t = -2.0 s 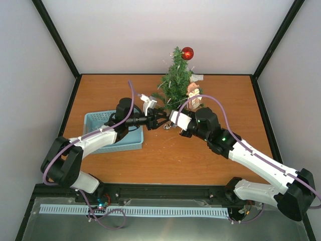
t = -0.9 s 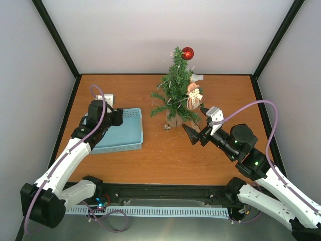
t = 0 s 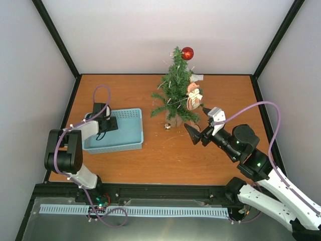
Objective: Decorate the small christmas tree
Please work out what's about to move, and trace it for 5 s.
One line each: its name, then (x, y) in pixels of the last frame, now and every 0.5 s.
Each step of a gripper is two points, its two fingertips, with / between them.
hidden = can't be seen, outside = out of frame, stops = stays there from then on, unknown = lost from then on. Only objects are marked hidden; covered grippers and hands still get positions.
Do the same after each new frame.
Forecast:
silver glitter ornament: hidden hidden hidden hidden hidden hidden hidden (110, 131) (114, 130) stops
robot's left gripper: (107, 126)/(116, 124) (111, 125)/(119, 122) (106, 122)/(106, 122) (105, 125)/(106, 124) (114, 126)/(115, 126) (101, 118)/(106, 115) (101, 127)/(106, 123) (114, 129)/(119, 125) (108, 123)/(115, 118) (115, 128)/(116, 128) (116, 135)/(116, 135)
robot's right gripper: (185, 124)/(203, 109) (182, 124)/(199, 109) (183, 124)/(200, 109) (187, 124)/(205, 109) (188, 124)/(206, 109) (182, 125)/(199, 110) (185, 125)/(202, 110) (185, 124)/(203, 109) (174, 117)/(188, 107) (141, 113)/(145, 109) (120, 113)/(125, 108)

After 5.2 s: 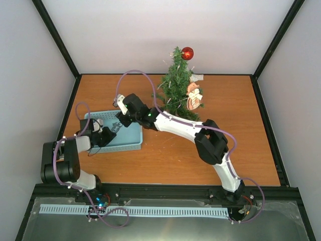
robot's left gripper: (115, 135)/(115, 134) (114, 134)/(114, 134) (104, 119)/(107, 116) (96, 122)/(100, 116) (95, 123)/(98, 118) (98, 125)/(101, 120) (99, 127)/(103, 122) (100, 127)/(103, 122) (101, 128)/(104, 123) (106, 131)/(110, 126) (108, 131)/(112, 126)
robot's right gripper: (116, 117)/(121, 111) (116, 123)/(120, 119) (116, 126)/(119, 124) (106, 127)/(107, 126) (109, 134)/(110, 134) (111, 138)/(111, 138) (117, 139)/(117, 138) (116, 137)/(116, 137) (118, 139)/(119, 139) (119, 139)/(120, 139) (119, 136)/(120, 135)

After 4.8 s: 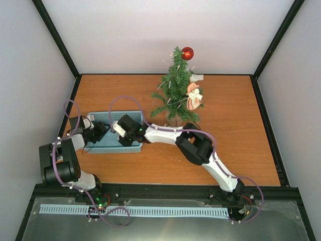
robot's left gripper: (107, 131)/(111, 126) (110, 137)/(113, 132) (104, 131)/(108, 125) (107, 135)/(111, 129) (109, 135)/(113, 129) (104, 132)/(108, 126) (104, 124)/(109, 120) (110, 129)/(115, 126) (117, 137)/(123, 133) (118, 131)/(121, 130) (117, 127)/(125, 125)
robot's right gripper: (120, 139)/(120, 139) (119, 128)/(121, 126) (123, 125)/(125, 124) (123, 130)/(124, 130) (116, 132)/(117, 131) (114, 129)/(115, 128) (118, 127)/(122, 123) (126, 112)/(133, 107) (129, 117)/(135, 111) (136, 118)/(143, 111) (139, 119)/(146, 112)

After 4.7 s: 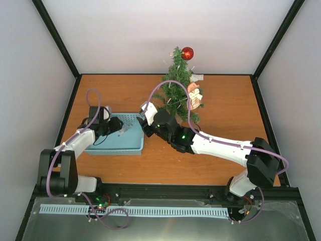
robot's left gripper: (116, 126)/(123, 123) (116, 126)/(126, 126) (119, 128)/(130, 129) (119, 128)/(127, 129) (119, 131)/(123, 130) (119, 131)/(127, 129) (121, 120)/(129, 125) (121, 128)/(129, 136) (122, 128)/(127, 134) (121, 127)/(124, 131) (119, 128)/(124, 132)
robot's right gripper: (137, 117)/(145, 111) (139, 116)/(146, 110) (143, 116)/(150, 109) (145, 117)/(152, 110) (146, 117)/(154, 110) (147, 118)/(155, 112) (148, 119)/(156, 113) stops

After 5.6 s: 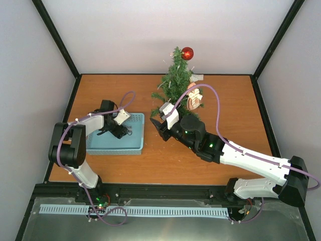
robot's left gripper: (117, 127)/(126, 134) (118, 127)/(123, 132) (119, 131)/(120, 131) (117, 124)/(118, 125) (105, 112)/(111, 108) (105, 118)/(109, 113) (107, 123)/(110, 119) (106, 126)/(110, 122) (103, 131)/(107, 125) (104, 133)/(108, 128) (106, 133)/(110, 127)
robot's right gripper: (151, 118)/(159, 111) (151, 118)/(159, 111) (151, 119)/(159, 111) (150, 119)/(158, 112) (131, 119)/(132, 118) (122, 123)/(123, 123) (127, 123)/(127, 123) (128, 127)/(128, 127) (127, 129)/(128, 129) (123, 133)/(124, 132) (122, 127)/(122, 127)

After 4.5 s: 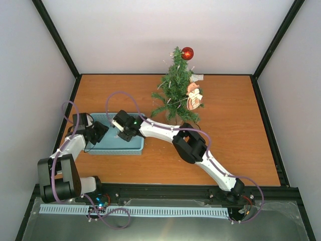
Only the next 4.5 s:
robot's left gripper: (104, 133)/(108, 128) (106, 133)/(110, 127) (107, 134)/(111, 128) (108, 135)/(112, 129) (107, 134)/(111, 128) (106, 134)/(109, 129) (108, 134)/(113, 128) (110, 132)/(114, 125) (110, 136)/(114, 130) (110, 131)/(113, 124)
robot's right gripper: (124, 133)/(124, 133) (122, 127)/(122, 127) (127, 130)/(127, 130) (129, 131)/(129, 130) (129, 130)/(129, 130) (131, 133)/(131, 133) stops

